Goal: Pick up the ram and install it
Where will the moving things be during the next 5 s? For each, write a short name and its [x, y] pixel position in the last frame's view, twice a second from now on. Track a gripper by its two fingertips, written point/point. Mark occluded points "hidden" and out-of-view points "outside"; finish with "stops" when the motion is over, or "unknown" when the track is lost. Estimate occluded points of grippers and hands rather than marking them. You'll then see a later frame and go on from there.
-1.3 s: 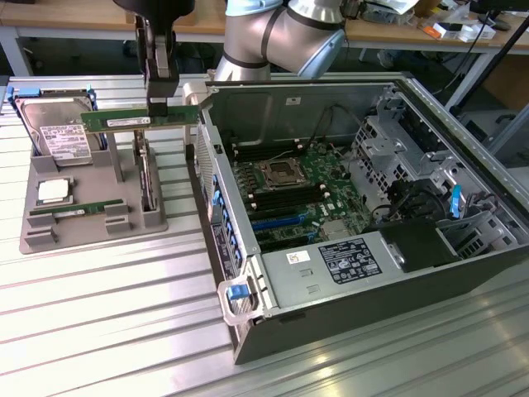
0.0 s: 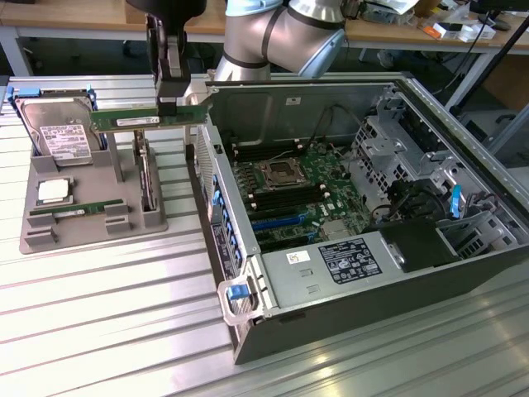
green RAM stick: [150, 119] [153, 119] [156, 119] [159, 118] [161, 118] [164, 118] [166, 118] [169, 117] [172, 117] [175, 117] [178, 117]
gripper: [166, 111]/[166, 112] [169, 111]/[169, 112] [172, 111]/[172, 112] [174, 110]/[174, 111] [176, 110]/[176, 111] [179, 110]/[179, 111] [181, 110]/[181, 111] [184, 110]/[184, 111] [187, 110]/[187, 111] [190, 110]/[191, 111] [192, 110]/[192, 111]

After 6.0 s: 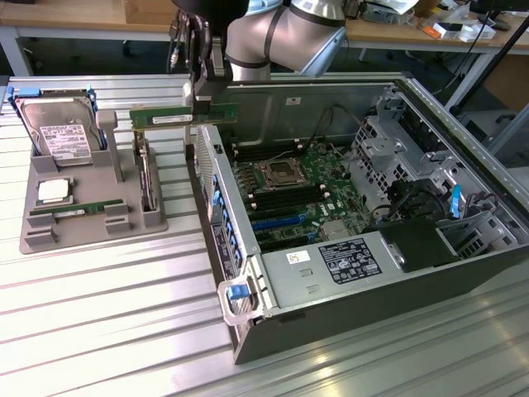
green RAM stick: [185, 117] [189, 117] [192, 117] [196, 117] [199, 116] [202, 116] [206, 116] [210, 116] [213, 116] [215, 115] [218, 115]
gripper: [199, 109]/[199, 110] [203, 109]/[203, 110] [206, 109]/[206, 110] [209, 109]/[209, 110] [213, 109]/[213, 109] [216, 108]/[216, 109] [219, 108]/[219, 109] [222, 108]/[223, 109] [225, 108]/[225, 109] [228, 108]/[229, 109] [231, 108]/[231, 109]

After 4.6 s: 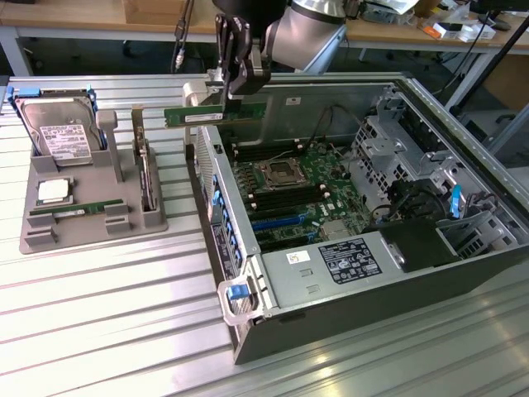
green RAM stick: [216, 115] [218, 115] [221, 115] [223, 115] [225, 115] [228, 115] [230, 114] [232, 114] [234, 114] [237, 114] [239, 114]
gripper: [229, 108]/[229, 109] [231, 108]/[232, 109] [234, 108]/[234, 109] [236, 108]/[236, 109] [237, 108]/[238, 109] [240, 108]/[240, 109] [242, 108]/[243, 108] [244, 107]/[245, 108] [246, 107]/[246, 108] [249, 107]/[249, 108] [251, 107]/[252, 108]

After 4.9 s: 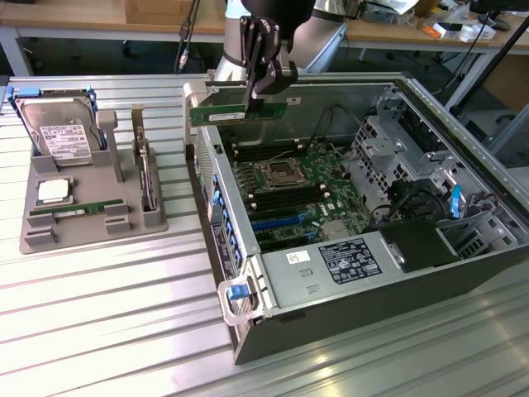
green RAM stick: [239, 114] [241, 114] [243, 114] [246, 114] [250, 114] [254, 113] [258, 113] [261, 113] [265, 113] [269, 113] [275, 113]
gripper: [251, 107]/[251, 108] [252, 107]/[253, 108] [255, 107]/[255, 108] [258, 107]/[259, 108] [262, 107]/[263, 108] [266, 107]/[266, 108] [270, 107]/[270, 108] [273, 107]/[274, 107] [278, 106]/[279, 107] [282, 106]/[282, 107] [285, 106]/[285, 107]

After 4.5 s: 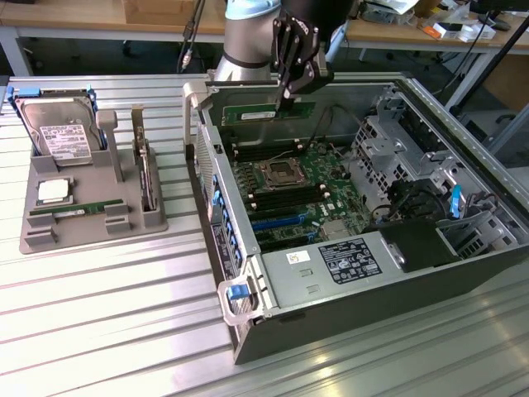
green RAM stick: [269, 113] [275, 113] [280, 113] [285, 113] [290, 113] [296, 112] [303, 112] [309, 112] [319, 112] [326, 112] [331, 112]
gripper: [282, 106]/[282, 107] [285, 106]/[285, 107] [290, 106]/[290, 107] [296, 106]/[296, 107] [300, 106]/[301, 107] [307, 106]/[308, 107] [314, 106]/[315, 107] [321, 106]/[322, 107] [330, 106]/[330, 107] [337, 106]/[338, 107] [342, 106]/[342, 107]

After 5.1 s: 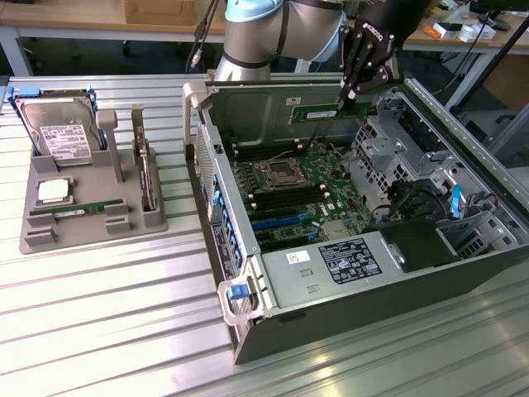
green RAM stick: [331, 112] [331, 114] [331, 115] [330, 116] [329, 117] [328, 119] [328, 120] [327, 121] [327, 123] stops
gripper: [342, 106]/[342, 107] [341, 106]/[342, 107] [341, 108]/[341, 108] [340, 109]/[341, 110] [340, 111]/[340, 112] [339, 112]/[340, 113] [338, 113]/[339, 114] [338, 115]/[339, 115] stops

